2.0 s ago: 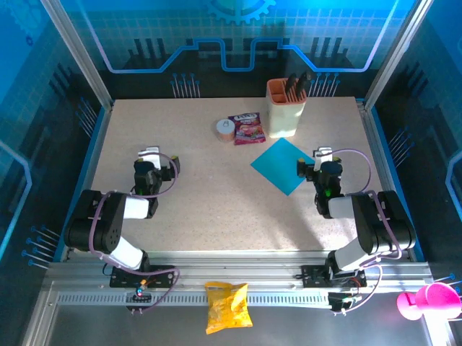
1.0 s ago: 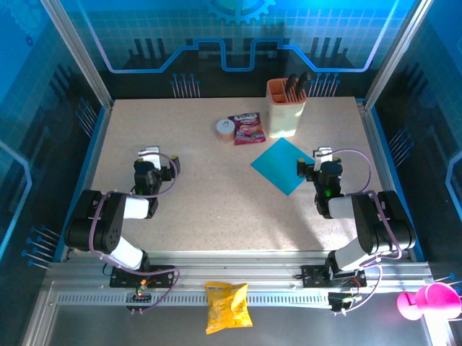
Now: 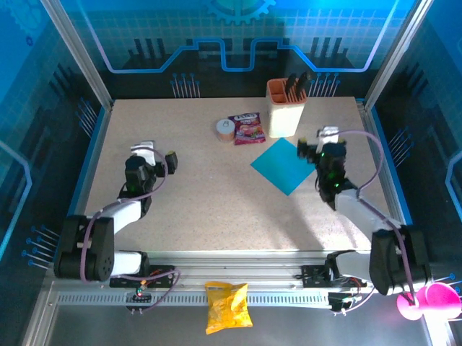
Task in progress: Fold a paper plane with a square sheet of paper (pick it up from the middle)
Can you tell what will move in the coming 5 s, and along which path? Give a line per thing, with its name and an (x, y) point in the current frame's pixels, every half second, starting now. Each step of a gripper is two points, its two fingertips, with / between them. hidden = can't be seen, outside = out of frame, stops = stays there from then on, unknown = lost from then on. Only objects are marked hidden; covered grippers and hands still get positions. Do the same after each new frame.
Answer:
blue square paper sheet: (285, 166) (285, 166) (284, 167) (271, 185) (237, 197) stops
robot's left gripper: (146, 153)/(170, 152) (157, 150)/(180, 144) (166, 186)/(187, 179) (168, 189)/(188, 182) (170, 192)/(190, 183) (178, 190)/(199, 182) (212, 180)/(236, 183) (229, 184)/(250, 198) (226, 184)/(246, 197) (226, 185)/(245, 197) (226, 189)/(245, 201)
robot's right gripper: (305, 140)/(333, 140) (276, 152)/(297, 156) (268, 164)/(287, 172) (259, 182)/(279, 191) (216, 190)/(236, 200) (245, 185)/(270, 190) (274, 204)/(299, 207) (279, 215)/(303, 218) (275, 218)/(298, 220) (270, 218)/(292, 219) (270, 215)/(293, 218)

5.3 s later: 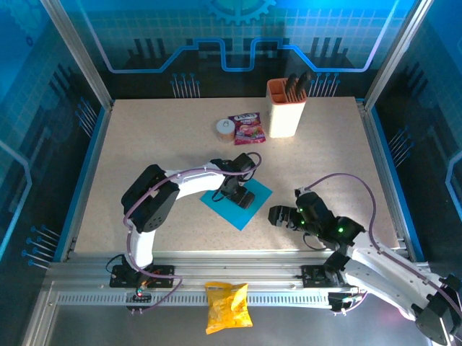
robot's left gripper: (225, 190)/(245, 202) (226, 190)/(244, 201) (225, 189)/(245, 198) (227, 188)/(247, 195) (223, 194)/(242, 201) (225, 197)/(242, 203) (224, 196)/(241, 202) (221, 194)/(242, 201) (223, 198)/(242, 205) (224, 199)/(236, 203) (229, 188)/(239, 190)

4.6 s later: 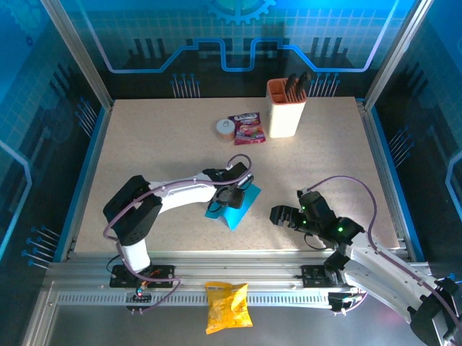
blue square paper sheet: (232, 200) (239, 189) (239, 201) (237, 205) (233, 204) (231, 203) (229, 204) (227, 205) (225, 204) stops
robot's left gripper: (225, 197)/(236, 201) (231, 188)/(241, 190) (228, 209)/(237, 207) (222, 206)/(235, 204) (216, 206)/(231, 203) (214, 204)/(229, 201) (208, 205)/(226, 203) (201, 199)/(224, 201) (197, 200)/(221, 203) stops
robot's right gripper: (273, 213)/(295, 218) (274, 213)/(295, 218) (269, 208)/(289, 213) (256, 202)/(273, 207) (247, 197)/(259, 201) (239, 194)/(247, 197) (239, 195)/(240, 196) (233, 195)/(234, 195) (232, 197)/(234, 197) stops

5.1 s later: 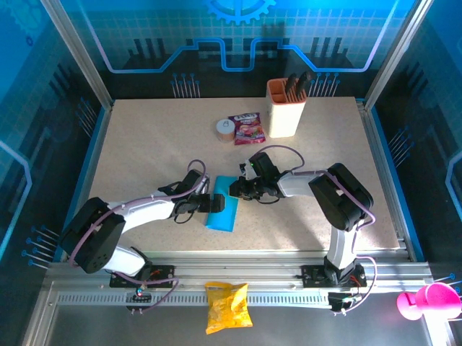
robot's right gripper: (229, 194)/(232, 195) (235, 186)/(242, 188) (241, 195)/(248, 197) (242, 196)/(247, 197) (242, 196)/(246, 197) (243, 197)/(247, 199) (242, 197)/(246, 198) (242, 199)/(244, 200) (237, 202)/(237, 203) (233, 203)/(233, 204) (232, 203)/(232, 203)

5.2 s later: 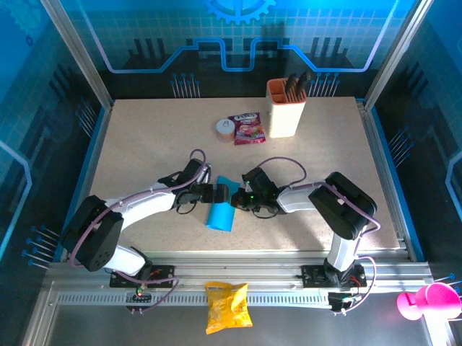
robot's left gripper: (201, 194)/(224, 194) (198, 199)/(221, 199) (198, 200)/(221, 200) (198, 200)/(221, 200) (198, 200)/(221, 201) (198, 200)/(221, 201) (198, 201)/(221, 202) (198, 201)/(221, 203) (199, 200)/(222, 202) (217, 194)/(226, 195) (220, 197)/(223, 197)
robot's right gripper: (232, 203)/(232, 203) (232, 203)/(232, 203) (232, 203)/(233, 203) (232, 195)/(232, 195) (237, 189)/(237, 189) (237, 191)/(237, 191) (234, 197)/(234, 197) (233, 201)/(233, 201) stops

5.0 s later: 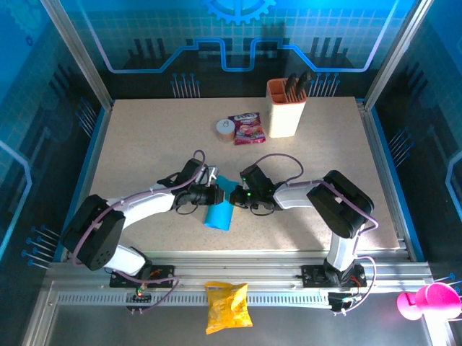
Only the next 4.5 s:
robot's left gripper: (220, 197)/(223, 197) (213, 205)/(215, 205) (217, 187)/(219, 187) (214, 193)/(214, 193) (216, 180)/(217, 179) (216, 182)/(216, 182) (215, 181)/(215, 181) (212, 192)/(213, 192) (209, 209)/(209, 209) (208, 220)/(208, 220)

